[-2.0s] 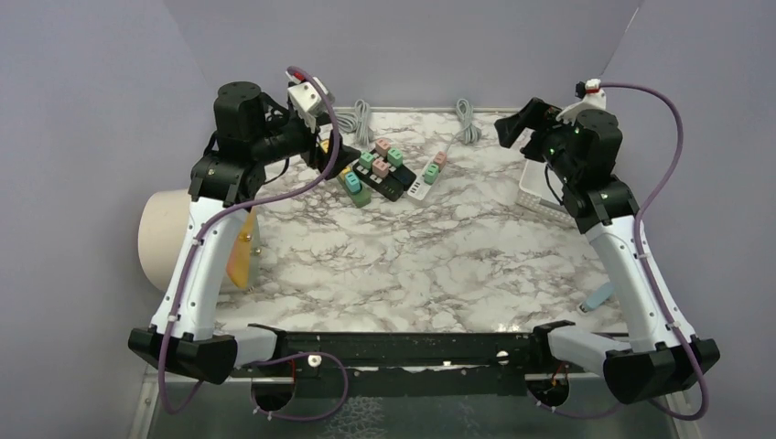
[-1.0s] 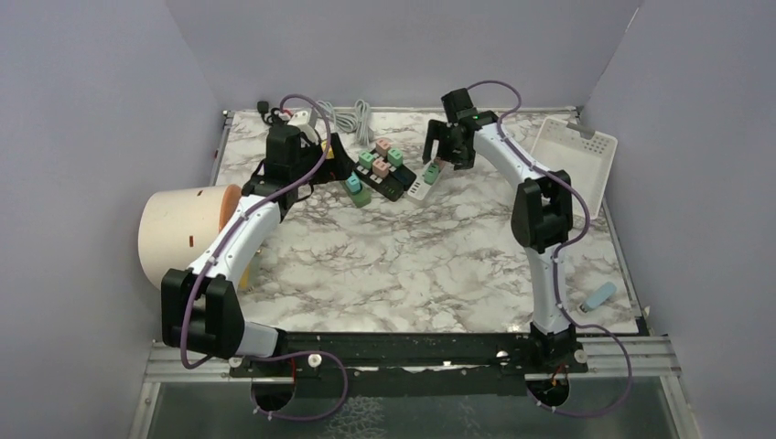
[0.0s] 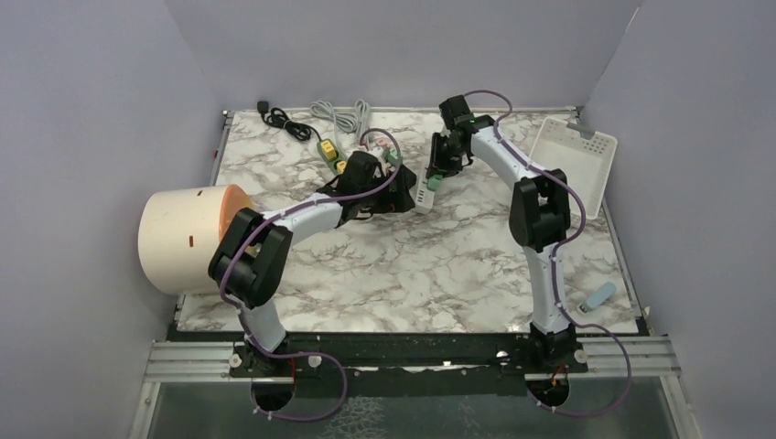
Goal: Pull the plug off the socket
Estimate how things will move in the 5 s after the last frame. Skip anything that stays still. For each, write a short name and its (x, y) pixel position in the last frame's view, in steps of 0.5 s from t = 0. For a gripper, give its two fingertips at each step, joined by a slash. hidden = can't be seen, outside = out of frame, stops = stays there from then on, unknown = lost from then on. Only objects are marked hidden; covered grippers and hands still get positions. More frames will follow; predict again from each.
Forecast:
white power strip: (428, 184) (427, 176) (424, 171) (432, 160) (433, 158) (427, 181) hidden (430, 183) stops
pink plug: hidden hidden hidden hidden (429, 224) (392, 218) (377, 234) stops
green plug: (434, 182) (435, 174) (438, 166) (449, 210) (437, 244) (405, 238) (394, 251) stops
robot's left gripper: (387, 206)/(414, 205) (412, 192)/(433, 190) (420, 203)/(428, 201) (428, 185)/(436, 184) (427, 176)/(451, 175) (374, 125)/(401, 122) (339, 148)/(368, 146) (307, 158)/(336, 151) (305, 176)/(333, 167) stops
robot's right gripper: (428, 177)/(436, 178) (425, 168)/(433, 169) (432, 159)/(440, 159) (444, 213)/(453, 213) (430, 235)/(437, 235) (394, 234)/(397, 232) (377, 251)/(389, 242) (371, 213)/(389, 195) (360, 171)/(376, 157) (358, 168)/(373, 155) (363, 171)/(371, 164)

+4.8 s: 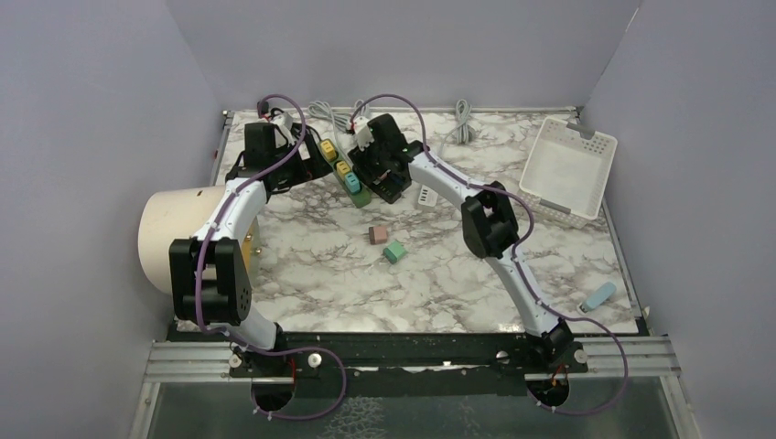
black power strip: (377, 179) (377, 179) (377, 178) (374, 175) (373, 173) (371, 172) (365, 160) (361, 151) (360, 153) (369, 158) (377, 163)
green plug: hidden hidden hidden hidden (370, 137) (369, 132) (393, 156) (420, 208) (433, 252) stops
pink plug: hidden hidden (384, 171) hidden hidden (384, 163) (378, 153) (372, 147) (372, 152) (383, 157) (392, 161)
robot's left gripper: (304, 177)/(331, 168) (304, 177)/(331, 168) (346, 196)/(372, 191) (362, 187)/(387, 181) (373, 183)/(395, 176) (376, 181)/(382, 178) (373, 170)/(379, 167) (366, 164)/(373, 162) (364, 168)/(371, 166) (363, 168)/(371, 167) (378, 177)/(386, 176)
robot's right gripper: (361, 175)/(373, 164) (366, 169)/(372, 163) (371, 166)/(378, 162) (367, 152)/(375, 147) (368, 156)/(375, 153) (367, 146)/(374, 143) (388, 147)/(395, 144) (423, 259)/(428, 257) (431, 259)/(438, 258) (426, 219)/(450, 213) (398, 148)/(416, 145)

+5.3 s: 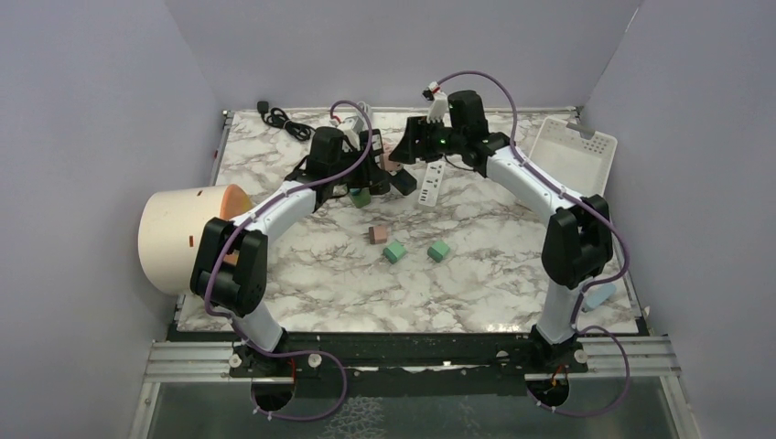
black power strip: (377, 163) (376, 160) (354, 146) (370, 125) (357, 154) (367, 167) (369, 168) (367, 166) stops
pink plug: (392, 161) (390, 159) (401, 136) (448, 207) (468, 221) stops
robot's left gripper: (378, 176)/(385, 176) (376, 174)/(384, 173) (355, 158)/(364, 157) (370, 132)/(378, 131) (351, 147)/(376, 141) (346, 143)/(372, 139) (327, 154)/(353, 147) (330, 141)/(355, 134) (331, 154)/(356, 145) (338, 148)/(358, 140) (347, 123)/(348, 122)
robot's right gripper: (390, 158)/(406, 155) (385, 161)/(391, 160) (400, 141)/(406, 139) (457, 210)/(463, 212) (465, 218)/(472, 222) (449, 205)/(468, 208) (386, 239)/(398, 224) (380, 239)/(385, 221) (377, 240)/(380, 223) (375, 242)/(376, 235) (380, 234)/(384, 223)

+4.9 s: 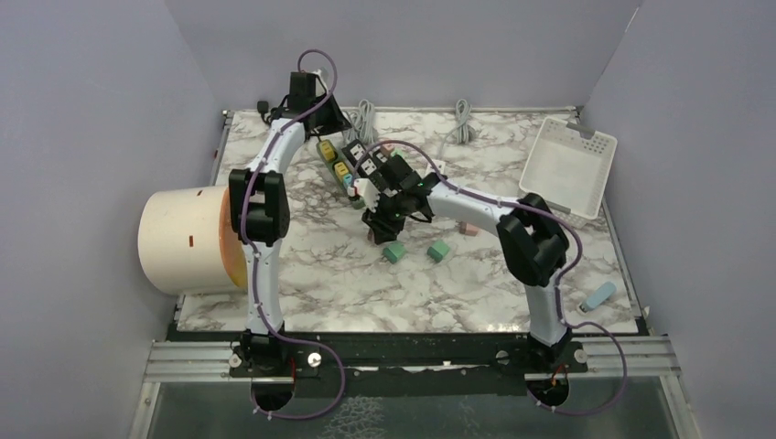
pink plug: (378, 234) hidden hidden (490, 241) stops
black power strip: (365, 164) (351, 151) (356, 157) (361, 165) (366, 168) stops
black power strip: (394, 169) (395, 170) (395, 170) (395, 170) (395, 170) (395, 170) (394, 170) (395, 165) (400, 150) stops
pink plug: (387, 147) (387, 147) (387, 147) (387, 147) (387, 147) (386, 147) (386, 147) (387, 141) (391, 123) stops
robot's left gripper: (348, 127)/(349, 126) (323, 115)/(327, 114) (302, 133)/(325, 120) (296, 117)/(322, 107) (314, 158)/(337, 147) (325, 125)/(346, 115) (318, 121)/(342, 112) (326, 135)/(351, 128) (360, 151)/(383, 144) (373, 148)/(392, 139) (375, 156)/(392, 144)
robot's right gripper: (378, 238)/(381, 228) (456, 194)/(469, 189) (490, 234)/(504, 236) (466, 194)/(499, 200) (397, 147)/(418, 140) (385, 156)/(392, 152) (387, 162)/(396, 158) (387, 160)/(394, 156) (393, 138)/(400, 135) (394, 147)/(401, 144) (394, 138)/(401, 135)

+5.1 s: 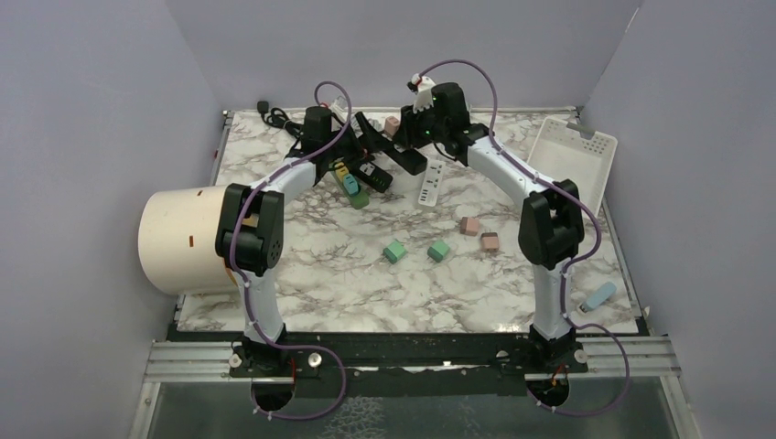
black power strip: (400, 153) (401, 157) (402, 161) (394, 168) (389, 167) (384, 167) (383, 169) (387, 175) (395, 169) (405, 162) (386, 160)
green plug: hidden hidden hidden hidden hidden (423, 255) (438, 281) stops
pink plug: (392, 125) (396, 127) (402, 130) (402, 143) (398, 142) (395, 141) (394, 146) (398, 153) (407, 147) (419, 141) (443, 169)
robot's left gripper: (375, 156)/(392, 144) (386, 144)/(392, 137) (389, 144)/(394, 137) (381, 158)/(387, 152) (378, 145)/(384, 140) (375, 148)/(382, 143) (375, 151)/(382, 147) (380, 155)/(387, 151) (380, 152)/(387, 149) (393, 144)/(400, 141) (379, 138)/(386, 134)
robot's right gripper: (393, 139)/(401, 136) (395, 138)/(403, 136) (399, 139)/(406, 137) (389, 122)/(397, 118) (404, 232)/(408, 228) (405, 248)/(411, 244) (405, 223)/(421, 213) (394, 153)/(411, 153) (393, 143)/(398, 144) (414, 135)/(420, 135) (447, 163)/(454, 163)

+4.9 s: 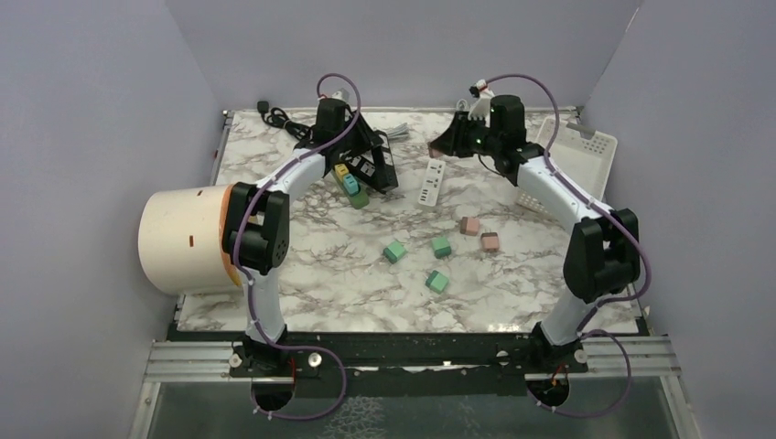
black power strip: (367, 171) (367, 171) (367, 171) (367, 171) (367, 171) (368, 162) (371, 157) hidden hidden (404, 150) (404, 150)
black power strip: (383, 163) (392, 153) (394, 156) (392, 161) (392, 161) (400, 160) hidden hidden (407, 153) hidden hidden
pink plug: (435, 149) (463, 222) (475, 255) stops
robot's left gripper: (375, 145)/(382, 141) (388, 132)/(395, 129) (356, 121)/(381, 109) (295, 159)/(317, 140) (298, 169)/(320, 151) (300, 172)/(321, 154) (302, 184)/(323, 166) (302, 193)/(323, 175) (300, 194)/(322, 176) (300, 196)/(322, 178) (313, 201)/(329, 180)
robot's right gripper: (433, 145)/(440, 145) (471, 245)/(478, 247) (458, 213)/(480, 216) (372, 160)/(381, 159) (358, 179)/(365, 180) (354, 168)/(368, 170) (358, 179)/(377, 179) (321, 171)/(337, 163) (329, 173)/(348, 163) (340, 181)/(347, 177) (340, 189)/(347, 185)

